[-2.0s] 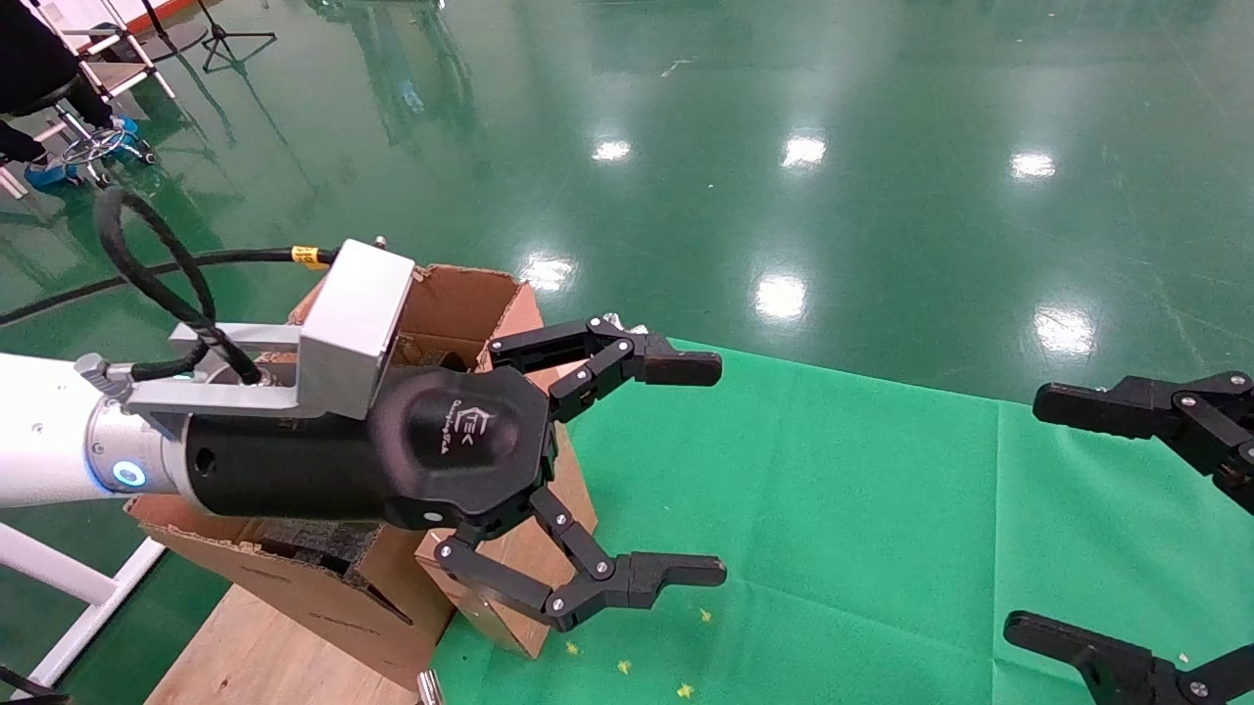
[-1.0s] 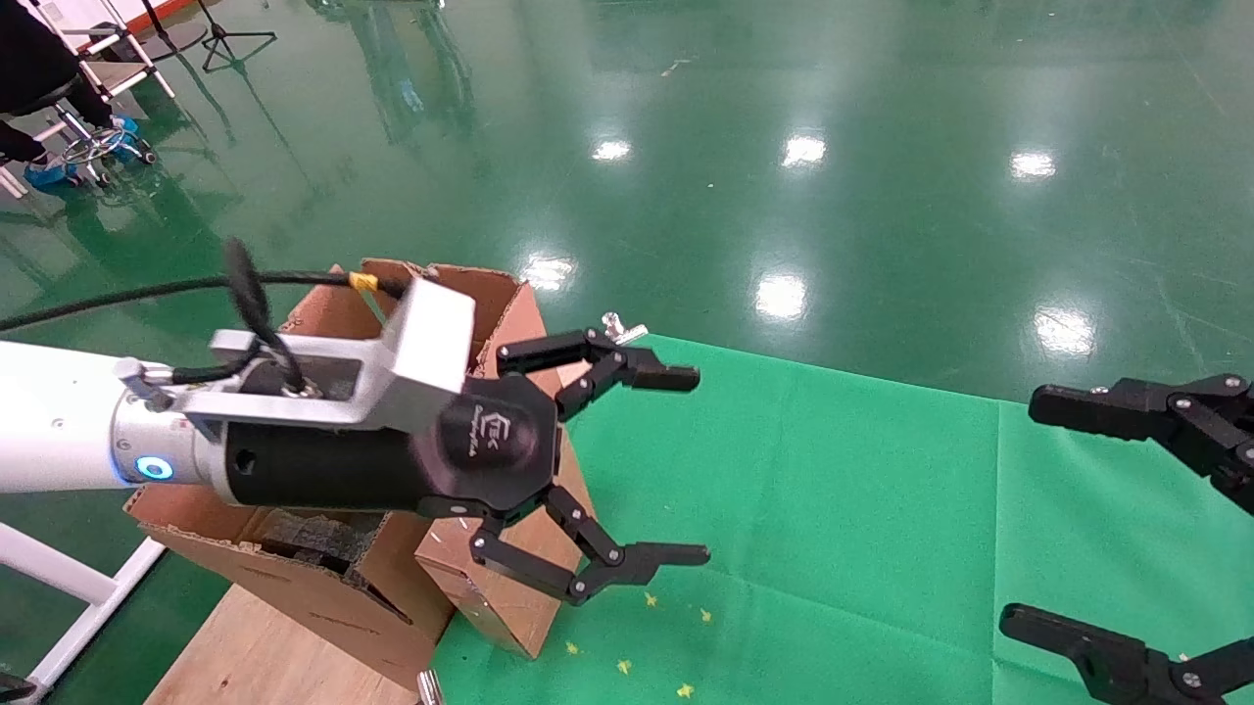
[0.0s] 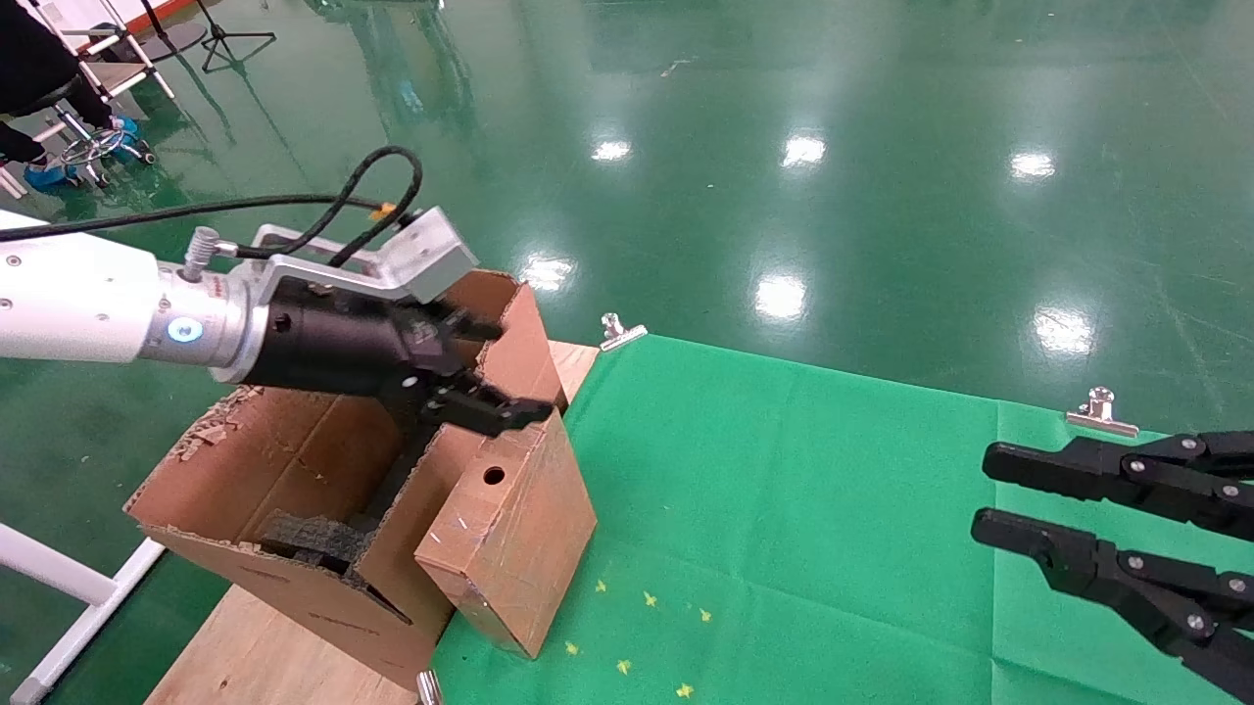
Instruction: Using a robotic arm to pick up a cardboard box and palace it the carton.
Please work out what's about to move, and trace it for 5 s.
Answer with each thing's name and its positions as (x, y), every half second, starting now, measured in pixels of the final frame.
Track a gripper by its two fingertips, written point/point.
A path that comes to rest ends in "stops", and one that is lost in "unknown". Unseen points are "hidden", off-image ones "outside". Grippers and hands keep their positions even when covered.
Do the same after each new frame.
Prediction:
small cardboard box: (507, 527) (507, 526) (504, 525) (507, 527) (507, 527) (436, 393) (365, 258) (297, 196) (262, 380) (288, 401) (304, 437)
robot's left gripper: (550, 399)/(519, 329) (535, 446)/(497, 389) (529, 506)/(493, 446) (532, 535)/(500, 472) (533, 530)/(503, 472) (539, 517)/(518, 475) (505, 345)/(495, 325) (289, 204)/(275, 192) (267, 341)/(253, 331) (284, 357)/(270, 350) (301, 406)/(288, 400)
robot's right gripper: (1174, 599)/(1181, 518) (1168, 565)/(1171, 544) (1168, 560)/(1169, 549) (1169, 560)/(1170, 549) (1169, 577)/(1174, 534) (1185, 628)/(1196, 499) (1220, 682)/(1232, 474) (1234, 699)/(1244, 468) stops

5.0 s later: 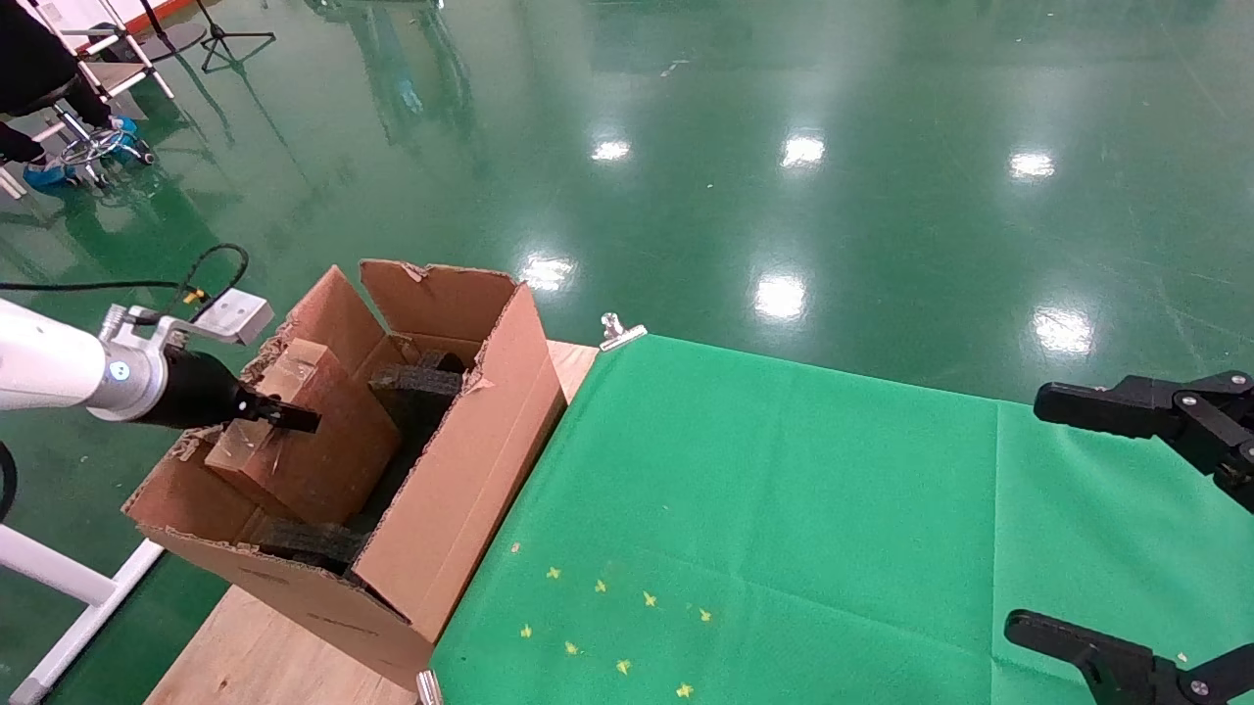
small cardboard box: (304, 437) (300, 445) (327, 454) (353, 485) (359, 492) (359, 492) (359, 492) (359, 492) hidden hidden hidden
robot's left gripper: (301, 406)/(288, 400) (300, 424)/(286, 417) (318, 414)/(295, 402) (343, 353)/(303, 329) (372, 335)/(325, 303) (469, 315)/(428, 274) (567, 323)/(533, 266) (658, 393)/(636, 297) (715, 563)/(715, 390) (716, 575)/(718, 396) (714, 560)/(714, 388)

